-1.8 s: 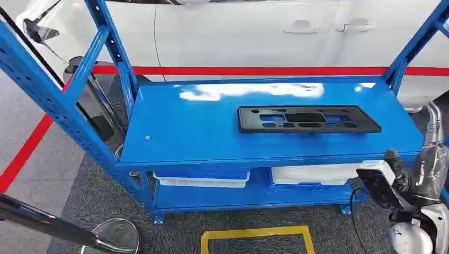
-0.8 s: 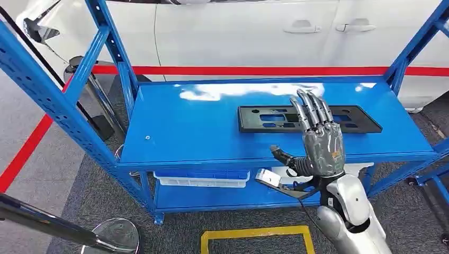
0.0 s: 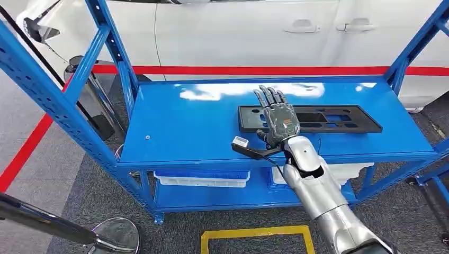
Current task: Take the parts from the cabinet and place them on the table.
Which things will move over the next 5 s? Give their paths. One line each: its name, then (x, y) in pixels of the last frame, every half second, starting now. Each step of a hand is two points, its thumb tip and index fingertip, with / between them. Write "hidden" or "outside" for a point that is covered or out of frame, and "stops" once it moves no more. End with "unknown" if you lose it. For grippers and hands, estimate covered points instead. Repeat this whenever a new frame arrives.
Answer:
black plastic license plate holder: (308, 119) (308, 119) (308, 119) (308, 119) (308, 119) (307, 123) (307, 130) (302, 124) (288, 106) (283, 82) (280, 63)
right robot hand: (258, 132)/(255, 91) (258, 143)/(251, 107) (262, 138)/(257, 100) (264, 137)/(260, 101) (264, 136)/(258, 106) (263, 136)/(255, 111) (261, 137)/(253, 116) (257, 132)/(248, 111) (249, 119)/(240, 94) (246, 101)/(235, 71) (241, 89)/(229, 56)

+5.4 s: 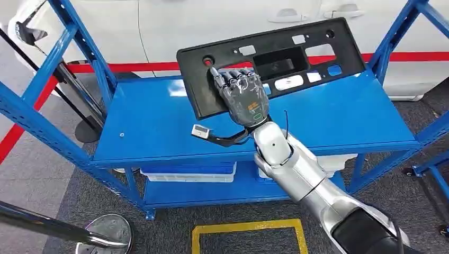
black plastic license plate holder: (270, 67) (286, 69) (289, 68) (273, 65) (258, 70) (245, 78) (241, 86) (254, 94) (279, 101) (291, 106) (290, 106)
right robot hand: (231, 100)/(212, 69) (244, 110)/(225, 78) (247, 115)/(227, 84) (232, 113)/(211, 82) (220, 119)/(198, 90) (210, 126)/(187, 99) (207, 132)/(184, 106) (220, 133)/(199, 107) (243, 141)/(223, 114) (253, 146)/(234, 119) (252, 145)/(234, 117)

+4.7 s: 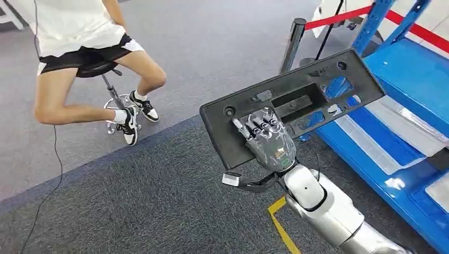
black plastic license plate holder: (291, 106) (289, 106) (289, 106) (293, 106) (299, 102) (307, 94) (315, 86) (321, 81) (323, 81) (328, 79) (332, 75)
right robot hand: (253, 147)/(234, 120) (251, 143)/(233, 116) (250, 142)/(233, 115) (254, 144)/(236, 117) (258, 140)/(241, 112) (264, 131)/(247, 102) (270, 122)/(253, 92) (274, 116)/(258, 85) (276, 114)/(260, 83) (279, 112)/(263, 82) (280, 110)/(265, 79)

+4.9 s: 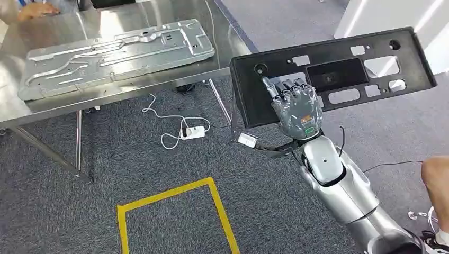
black plastic license plate holder: (332, 76) (335, 73) (332, 75) (327, 78) (326, 79) (325, 81) (324, 83) (322, 83) (321, 83) (314, 84) (308, 85)
right robot hand: (280, 110)/(265, 79) (281, 107)/(266, 76) (280, 106)/(265, 75) (279, 105)/(264, 74) (277, 105)/(263, 74) (277, 107)/(262, 76) (275, 107)/(261, 77) (273, 107)/(259, 77) (271, 107)/(257, 78) (265, 106)/(251, 77) (260, 105)/(246, 77)

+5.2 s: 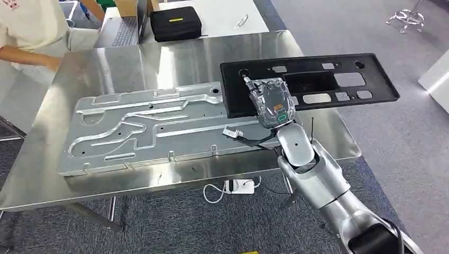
black plastic license plate holder: (307, 85) (286, 87) (269, 100) (253, 112) (239, 121) (235, 116) (230, 111) (225, 102) (218, 90) (211, 78) (193, 67)
right robot hand: (259, 105)/(245, 78) (239, 111)/(225, 84) (219, 125)/(210, 93) (198, 139)/(194, 102) (181, 149)/(181, 107) (175, 145)/(177, 101) (170, 140)/(173, 94) (168, 138)/(171, 91) (169, 140)/(172, 91) (170, 141)/(173, 92) (188, 151)/(190, 104)

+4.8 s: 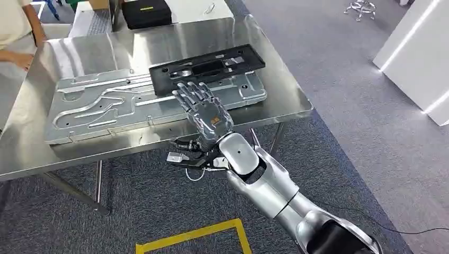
black plastic license plate holder: (207, 70) (173, 61) (141, 58) (92, 58) (52, 59) hidden hidden hidden hidden hidden hidden
right robot hand: (171, 142)/(174, 93) (213, 165)/(215, 121) (311, 228)/(332, 217) outside outside outside outside outside outside outside outside

